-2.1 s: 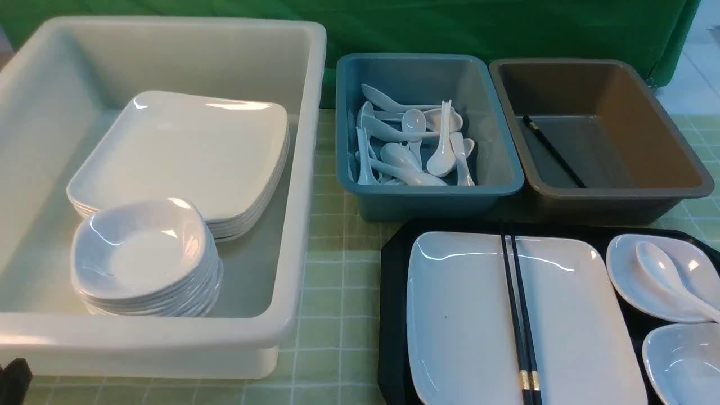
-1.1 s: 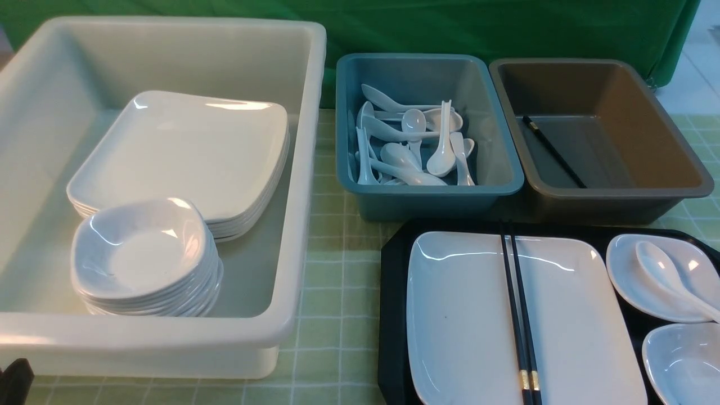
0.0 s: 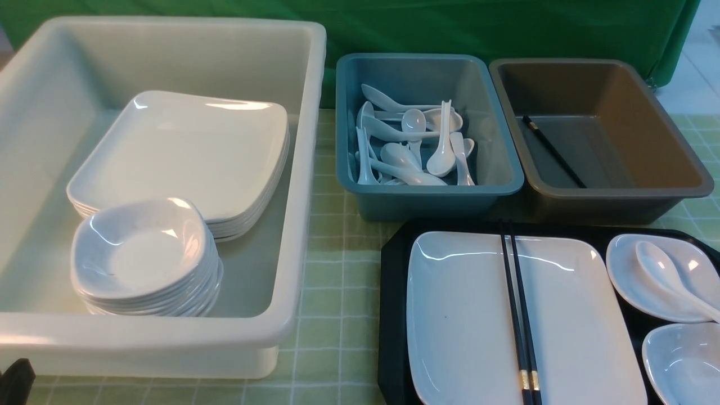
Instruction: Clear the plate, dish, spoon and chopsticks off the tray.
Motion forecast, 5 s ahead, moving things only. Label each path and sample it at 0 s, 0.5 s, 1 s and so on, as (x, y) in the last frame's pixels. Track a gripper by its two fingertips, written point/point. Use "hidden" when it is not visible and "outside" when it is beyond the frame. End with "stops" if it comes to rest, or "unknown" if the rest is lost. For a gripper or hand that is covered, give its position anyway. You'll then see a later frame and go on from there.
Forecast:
black chopstick with gold band: (514, 317) (514, 317) (514, 317) (514, 317) (514, 317) (514, 317) (510, 318) (519, 322) (557, 294) (620, 178) (605, 112)
black chopstick with gold band: (525, 317) (525, 317) (525, 317) (525, 317) (525, 317) (525, 317) (519, 318) (525, 321) (563, 293) (627, 179) (611, 114)
robot's right gripper: outside outside outside (716, 301)/(718, 301) (531, 369)/(562, 363) (496, 353)/(534, 347) (504, 360)/(533, 355) (519, 364)/(529, 362) (568, 377)/(579, 374) (625, 236)/(637, 236) (596, 116)/(605, 116)

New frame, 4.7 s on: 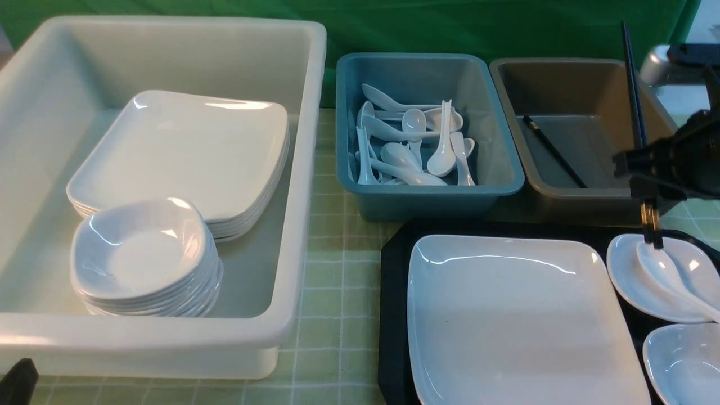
black chopstick with gold band: (636, 134) (589, 101) (554, 123) (536, 153) stops
black chopstick with gold band: (642, 135) (595, 103) (587, 125) (594, 155) stops
white soup spoon: (676, 281) (676, 281) (676, 281) (676, 281) (681, 284) (695, 272) (672, 232) (582, 200) (493, 167) (439, 147) (439, 147)
small white dish: (667, 278) (667, 278) (667, 278) (667, 278) (672, 284) (679, 294) stops
small white dish: (701, 373) (701, 373) (701, 373) (701, 373) (704, 382) (708, 395) stops
robot's right gripper: (633, 186)/(644, 186) (580, 114)/(589, 114) (622, 107)/(639, 105) (681, 285)/(692, 282) (686, 313)/(715, 305) (691, 312)/(711, 306) (666, 219)/(688, 215) (446, 66)/(465, 61) (469, 61)/(488, 52) (650, 13)/(651, 13) outside

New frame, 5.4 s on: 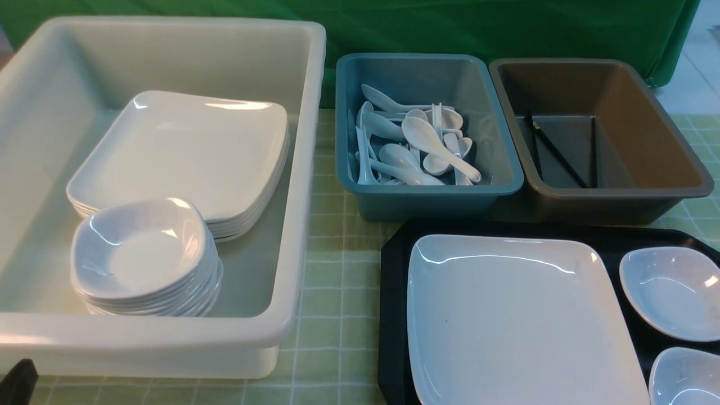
white square plate: (522, 328) (522, 328) (522, 328) (522, 328) (522, 328) (522, 328) (523, 328) (538, 326) (577, 332) (577, 338) (537, 286)
small white dish: (679, 294) (679, 294) (679, 294) (679, 294) (679, 294) (679, 294) (679, 294) (687, 295) (717, 303) (710, 321) (702, 329)
robot's left gripper: outside/(26, 369) (46, 354)/(39, 336) outside outside (318, 307)/(319, 306) outside outside/(477, 404) outside/(489, 403) (475, 393)/(483, 389) (482, 365)/(486, 363) (449, 319)/(452, 318)

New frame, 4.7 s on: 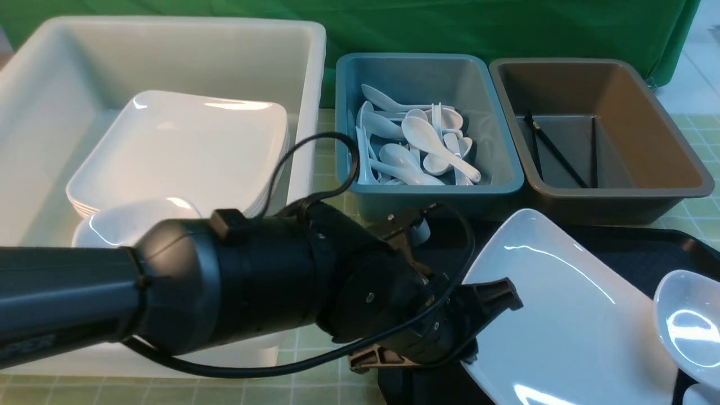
white square plate: (577, 340) (510, 249) (442, 159) (208, 65) (195, 90) (182, 114) (173, 136) (174, 147) (176, 151) stops
small white dish: (706, 328) (698, 329) (690, 330) stops
robot's left gripper: (464, 351)/(467, 349) (433, 297)/(436, 295) (403, 203)/(406, 201) (63, 46)/(65, 43) (14, 99)/(14, 96) (54, 153)/(55, 151) (80, 164)/(81, 162) (75, 186)/(85, 172) (54, 196)/(89, 165) (120, 111)/(127, 105) (450, 277)/(460, 275)

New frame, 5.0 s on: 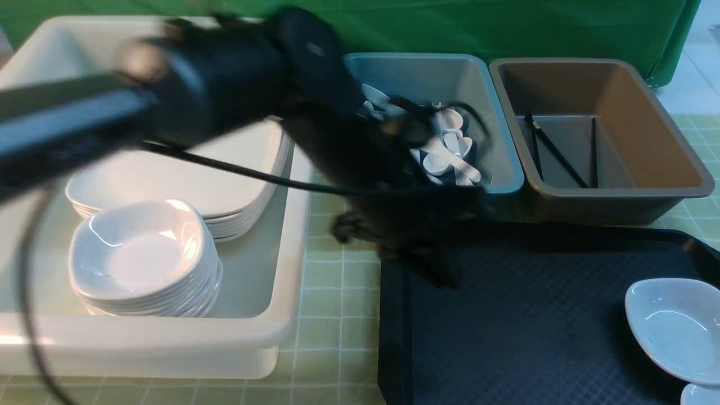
small white dish: (686, 331) (686, 331) (686, 331) (687, 331) (688, 332) (695, 331) (584, 266) (396, 157) (207, 48) (125, 230) (132, 237)
robot's left gripper: (450, 277)/(460, 275) (595, 284)/(644, 280) (618, 305)/(661, 301) (623, 310)/(662, 304) (639, 312)/(680, 307) (651, 304)/(669, 302) (640, 266)/(642, 266) (559, 86)/(561, 86) (136, 19)/(138, 19) (70, 202)/(72, 201) (86, 204)/(89, 204)

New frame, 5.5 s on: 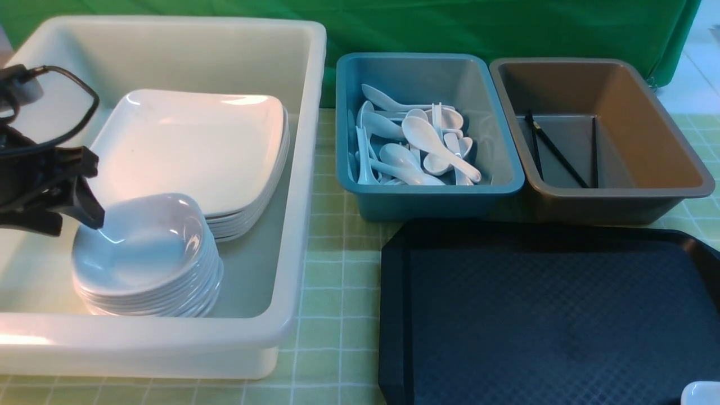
small white dish: (718, 404) (718, 404) (718, 404) (718, 404) (718, 404) (718, 404) (718, 404) (718, 404) (718, 404) (499, 218) (281, 32)
robot's left gripper: (65, 224)/(102, 214) (119, 136)/(147, 122) (472, 313)/(476, 312) (648, 370)/(696, 371) outside (674, 401)/outside outside outside outside (568, 159)/(570, 159) (211, 31)/(213, 30)

